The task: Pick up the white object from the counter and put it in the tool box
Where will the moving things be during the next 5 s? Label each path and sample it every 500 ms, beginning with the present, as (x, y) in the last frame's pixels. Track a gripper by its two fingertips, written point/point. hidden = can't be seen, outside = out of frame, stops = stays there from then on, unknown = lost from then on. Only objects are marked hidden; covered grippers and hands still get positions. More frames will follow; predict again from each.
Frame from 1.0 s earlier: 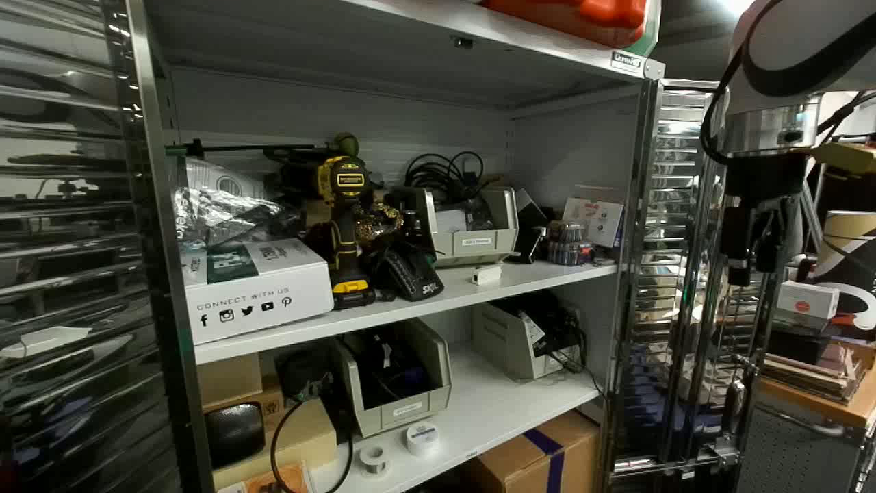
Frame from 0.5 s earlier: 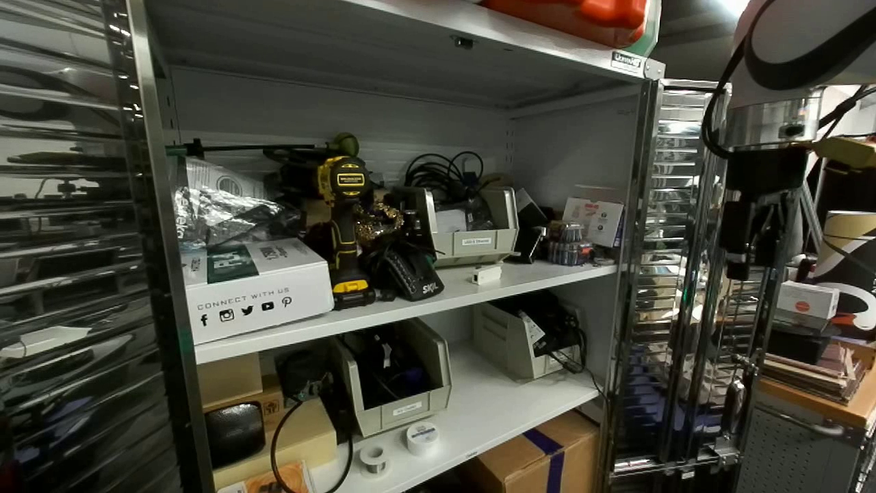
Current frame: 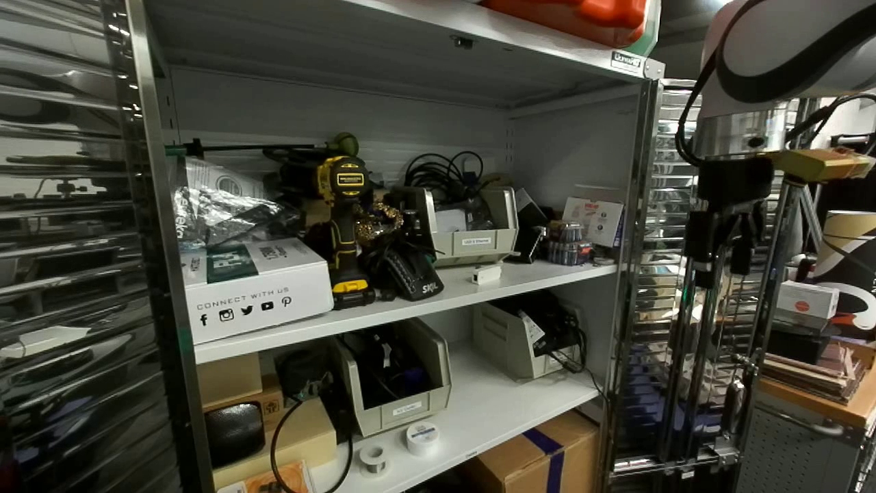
small white adapter: (487, 275) (487, 275) (487, 275) (487, 275) (487, 275) (487, 275) (488, 275) (492, 273) (505, 266) (517, 244) (500, 213)
gripper: (740, 275)/(709, 288) (662, 293)/(611, 296) (597, 274)/(546, 265) (550, 266)/(504, 253) (516, 267)/(474, 253) (520, 269)/(478, 258) (519, 279)/(476, 269) (507, 282)/(481, 277) (510, 281)/(501, 280) (523, 249)/(513, 247) (503, 210)/(495, 207)

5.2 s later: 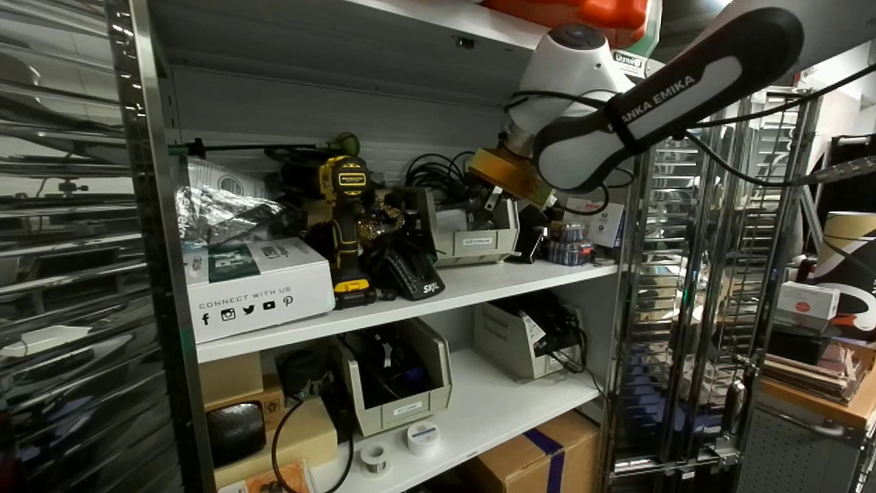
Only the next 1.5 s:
small white adapter: (493, 200) (473, 203) (461, 223) (461, 223)
gripper: (495, 203)/(488, 200) (482, 191)/(470, 184) (485, 189)/(456, 168) (504, 223)/(465, 204)

